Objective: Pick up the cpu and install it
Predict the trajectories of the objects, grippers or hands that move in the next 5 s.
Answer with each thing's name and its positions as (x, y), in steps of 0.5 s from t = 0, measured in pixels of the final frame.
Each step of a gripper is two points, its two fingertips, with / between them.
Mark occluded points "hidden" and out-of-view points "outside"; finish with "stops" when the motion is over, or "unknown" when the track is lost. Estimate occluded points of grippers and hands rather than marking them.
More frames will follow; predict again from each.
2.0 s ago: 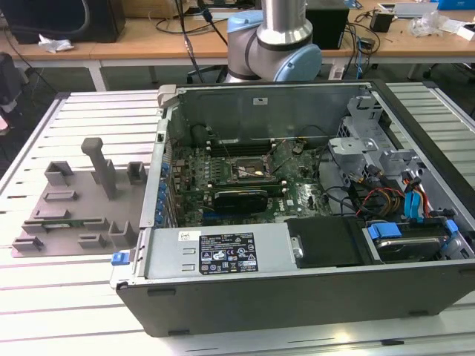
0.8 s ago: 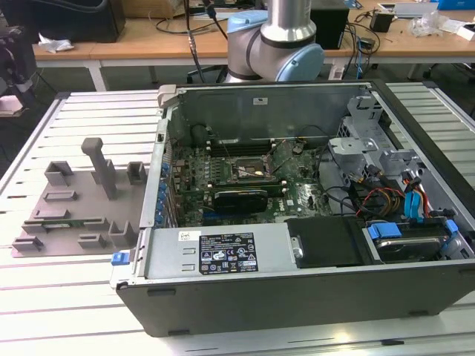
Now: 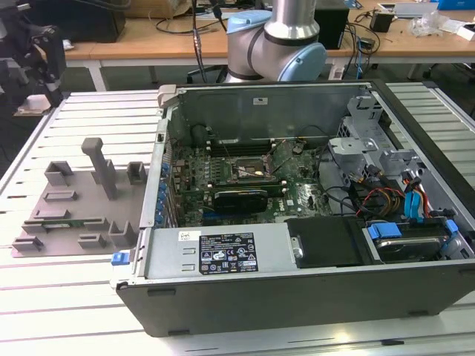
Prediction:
square silver CPU: (34, 105) (49, 104) (64, 103) (79, 102) (96, 102) (114, 101) (132, 101) (150, 100) (168, 99) (187, 99) (209, 98)
gripper: (52, 102)/(20, 103) (67, 102)/(35, 102) (83, 102)/(51, 102) (99, 102)/(68, 102) (118, 101)/(87, 101) (140, 101)/(109, 101) (155, 101)/(124, 101) (170, 101)/(139, 101) (192, 100)/(161, 100) (207, 100)/(176, 100) (227, 100)/(196, 100)

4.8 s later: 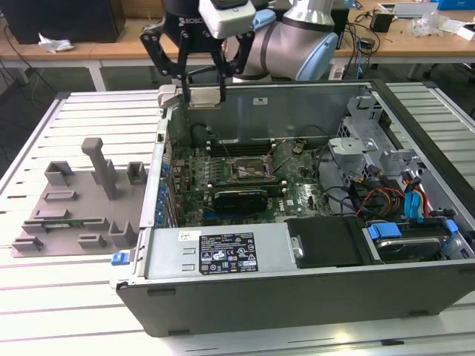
square silver CPU: (205, 98) (215, 98) (224, 97) (230, 101) (233, 106) (236, 112) (239, 118) (240, 126) (240, 133) (240, 138) (242, 142)
gripper: (219, 100)/(189, 100) (236, 100)/(205, 100) (245, 99)/(215, 100) (246, 100)/(216, 100) (250, 106)/(220, 106) (254, 113)/(224, 113) (255, 120)/(226, 120) (255, 128)/(227, 128) (255, 135)/(227, 135) (254, 140)/(228, 140) (255, 144)/(230, 144)

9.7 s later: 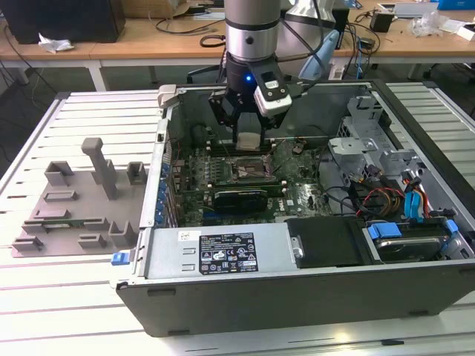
gripper: (261, 143)/(238, 141) (261, 144)/(239, 141) (261, 145)/(240, 140) (261, 147)/(241, 139) (261, 147)/(241, 139) (260, 149)/(243, 139) (259, 150)/(244, 138) (259, 150)/(245, 138) (257, 151)/(246, 138) stops

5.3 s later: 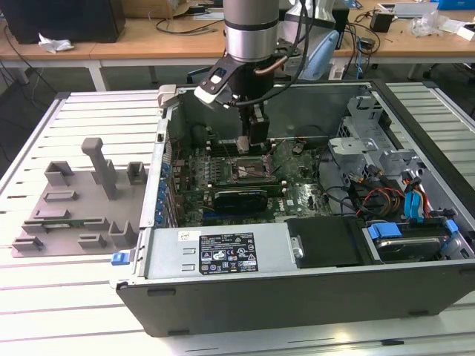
square silver CPU: (248, 144) (248, 145) (249, 146) (249, 149) (249, 152) (249, 155) (249, 157) (249, 158) stops
gripper: (255, 153)/(249, 138) (253, 154)/(250, 139) (253, 156)/(250, 141) (253, 160)/(250, 145) (252, 162)/(250, 147) (252, 166)/(250, 151) (252, 168)/(250, 153) stops

